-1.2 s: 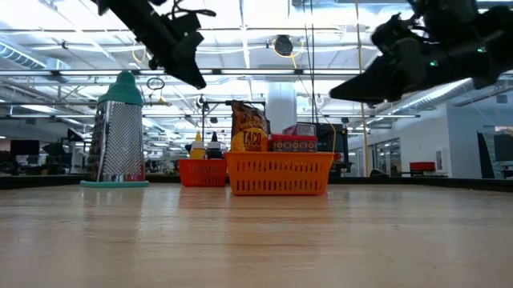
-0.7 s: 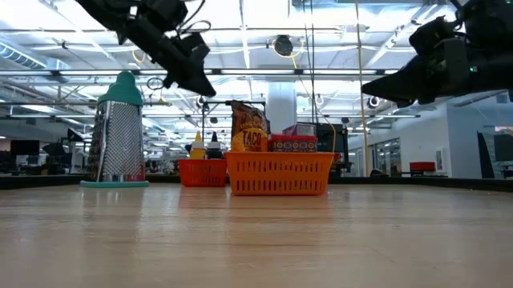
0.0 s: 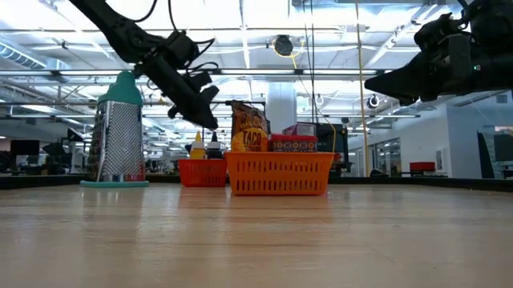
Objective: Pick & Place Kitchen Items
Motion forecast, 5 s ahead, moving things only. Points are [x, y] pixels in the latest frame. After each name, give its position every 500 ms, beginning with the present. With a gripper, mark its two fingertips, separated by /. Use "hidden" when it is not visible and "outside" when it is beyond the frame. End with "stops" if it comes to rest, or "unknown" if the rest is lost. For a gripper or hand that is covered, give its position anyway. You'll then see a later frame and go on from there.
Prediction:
robot's left gripper: [214, 127]/[216, 127] [215, 126]/[219, 126] [212, 127]/[220, 125] [211, 103]/[220, 100] [183, 83]/[190, 78] [150, 102]/[151, 96] [139, 127]/[137, 123] stops
robot's right gripper: [368, 85]/[368, 86] [368, 85]/[368, 86] [369, 86]/[368, 87] [369, 86]/[368, 87] [368, 75]/[368, 76] [370, 80]/[369, 81] [369, 75]/[369, 76] [369, 79]/[368, 80] [375, 58]/[375, 59] [401, 16]/[401, 18] [391, 54]/[391, 55]

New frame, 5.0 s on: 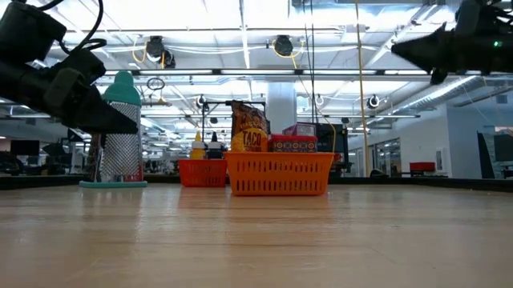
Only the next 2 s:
robot's right gripper: [391, 54]/[391, 55] [389, 93]/[389, 93] stops

